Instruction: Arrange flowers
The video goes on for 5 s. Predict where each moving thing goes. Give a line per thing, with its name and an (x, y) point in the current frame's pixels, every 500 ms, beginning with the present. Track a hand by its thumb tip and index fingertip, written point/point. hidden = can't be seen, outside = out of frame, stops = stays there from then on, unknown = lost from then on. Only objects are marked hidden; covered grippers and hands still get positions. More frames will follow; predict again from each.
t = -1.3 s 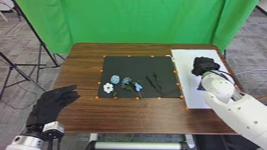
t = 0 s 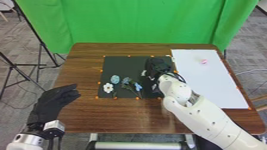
left hand: (71, 98)/(81, 95) (72, 99)/(81, 96) (73, 99)/(82, 97) (72, 101)/(81, 98) (76, 102)/(85, 99) (79, 100)/(89, 97) (78, 96)/(87, 93) (78, 95)/(88, 91) (79, 95)/(88, 92) (79, 96)/(89, 92) (80, 97)/(89, 94)
right hand: (150, 77)/(146, 74) (152, 76)/(149, 73) (153, 77)/(150, 74) (151, 76)/(147, 74) (167, 65)/(163, 64) (194, 56)/(190, 56) (209, 55)/(205, 55) (206, 63)/(200, 63) (203, 67)/(199, 64) (202, 69)/(199, 66) (197, 72)/(194, 70)

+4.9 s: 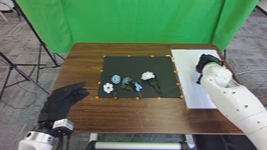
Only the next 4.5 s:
small pink flower head: hidden (180, 72) (170, 81) (165, 86) (163, 87) stops
left hand: (80, 97)/(89, 93) (79, 99)/(88, 96) (79, 99)/(88, 96) (79, 100)/(89, 97) (80, 102)/(90, 98) (78, 102)/(87, 98) (74, 102)/(82, 97) (71, 102)/(79, 97) stops
right hand: (200, 71)/(197, 69) (184, 77)/(181, 75) (174, 84)/(171, 81) (169, 89)/(166, 86) (173, 88)/(169, 85) (179, 86)/(174, 82) (182, 87)/(178, 80) (184, 88)/(183, 81) (182, 85)/(181, 78) (179, 82)/(178, 75)

